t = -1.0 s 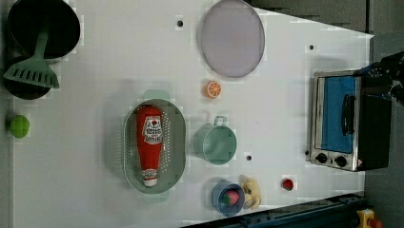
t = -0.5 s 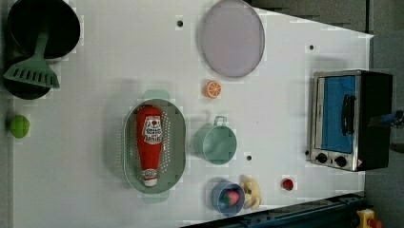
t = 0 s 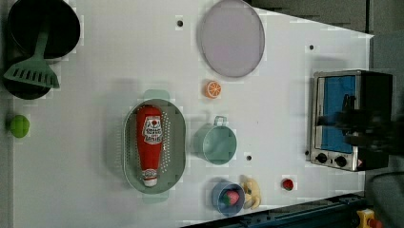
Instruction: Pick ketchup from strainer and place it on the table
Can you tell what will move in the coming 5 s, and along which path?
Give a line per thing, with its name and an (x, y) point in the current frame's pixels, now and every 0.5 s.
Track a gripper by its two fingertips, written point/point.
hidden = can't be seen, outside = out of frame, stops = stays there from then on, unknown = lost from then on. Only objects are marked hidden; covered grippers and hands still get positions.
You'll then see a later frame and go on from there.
red ketchup bottle: (150, 143) (150, 143) (150, 143) (150, 143) (150, 143) (149, 142) (153, 137) (174, 130) (217, 120) (277, 100) (326, 93)
black robot gripper: (318, 120)/(322, 121) (240, 136)/(250, 134) (183, 152)/(195, 150) (156, 157)/(170, 155) (145, 156)/(159, 154) (143, 148)/(158, 146) (143, 140)/(158, 139) (163, 134)/(177, 133) (205, 124)/(219, 123) (264, 101)/(275, 101) (318, 91)/(323, 89)

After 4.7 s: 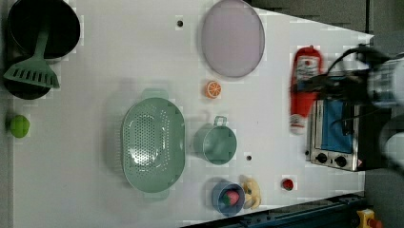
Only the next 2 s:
red ketchup bottle: (304, 87) (341, 97) (316, 106) (291, 115) (266, 124)
black robot gripper: (292, 88)/(301, 88) (336, 94)/(338, 91) (316, 100)/(320, 96) (296, 105)/(302, 101) (276, 111)/(283, 106)

